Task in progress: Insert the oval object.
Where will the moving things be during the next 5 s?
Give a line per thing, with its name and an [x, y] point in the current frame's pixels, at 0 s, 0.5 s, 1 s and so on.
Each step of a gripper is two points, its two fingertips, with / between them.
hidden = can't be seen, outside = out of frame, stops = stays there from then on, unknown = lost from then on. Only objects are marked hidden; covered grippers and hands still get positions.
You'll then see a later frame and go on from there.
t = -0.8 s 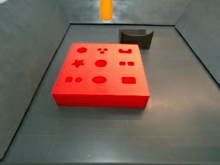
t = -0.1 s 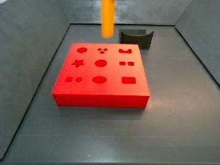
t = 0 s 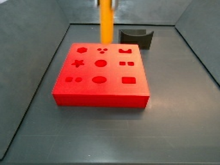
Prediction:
orange oval peg: [107, 19] [103, 35] [100, 45] [99, 56] [99, 61] [100, 61] [100, 61] [99, 61] [99, 66] [100, 73] [100, 77]
gripper: [116, 5]/[97, 3] [110, 30]/[95, 26] [104, 43]/[95, 36] [99, 57]/[96, 49] [96, 61]/[98, 52] [97, 61]/[100, 52] [97, 61]/[99, 52] [97, 61]/[99, 52] [96, 64]/[98, 55] [99, 74]/[101, 64] [98, 80]/[100, 70]

